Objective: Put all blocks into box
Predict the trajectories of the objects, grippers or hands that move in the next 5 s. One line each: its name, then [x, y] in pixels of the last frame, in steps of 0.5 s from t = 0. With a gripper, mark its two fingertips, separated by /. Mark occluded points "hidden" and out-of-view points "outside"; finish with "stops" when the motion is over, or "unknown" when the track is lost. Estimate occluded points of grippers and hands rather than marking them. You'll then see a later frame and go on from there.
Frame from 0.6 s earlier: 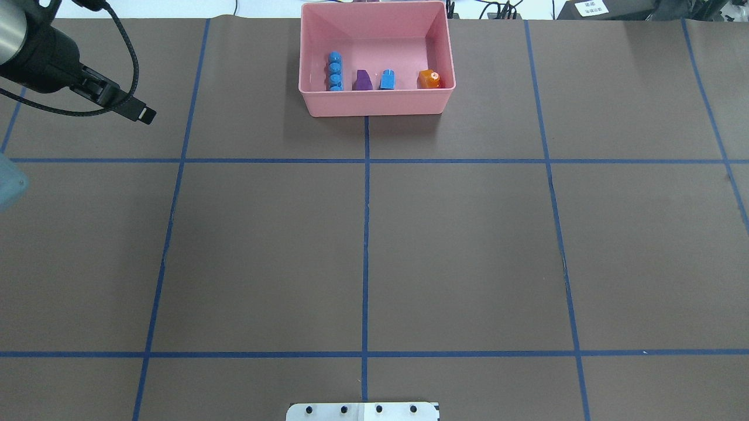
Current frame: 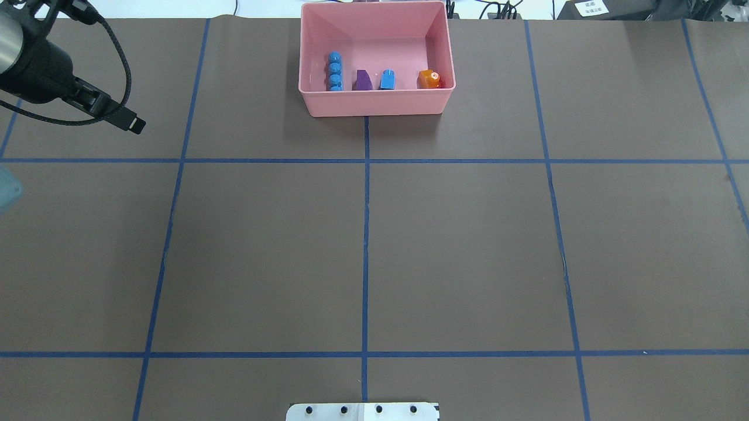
green block: hidden hidden hidden [609, 61] [437, 39] hidden hidden hidden [415, 74] stops
robot's left gripper: [101, 104]/[142, 127] [68, 115]/[110, 136] outside/[12, 126] outside outside outside outside outside outside outside outside
robot's right gripper: outside outside [704, 87]/[721, 86] [564, 46]/[583, 47] [429, 30]/[447, 31] [406, 22]/[423, 23] [409, 36]/[424, 36] [390, 32]/[431, 32] [413, 25]/[458, 22] [495, 28]/[542, 21] [641, 61]/[687, 51]

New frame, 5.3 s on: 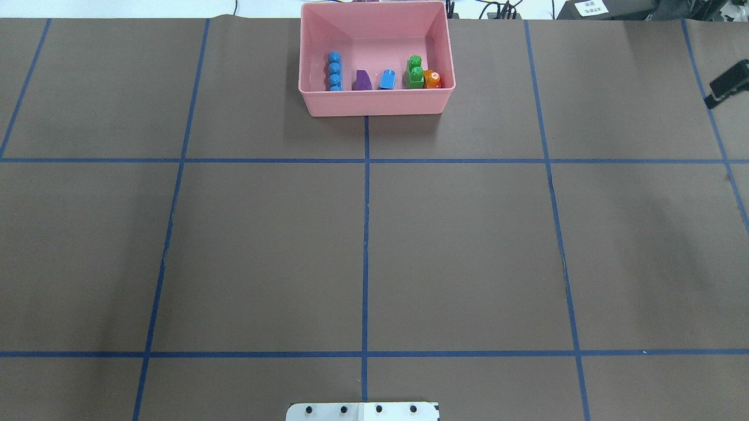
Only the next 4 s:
robot's right gripper: [708, 105]/outside outside outside outside stops

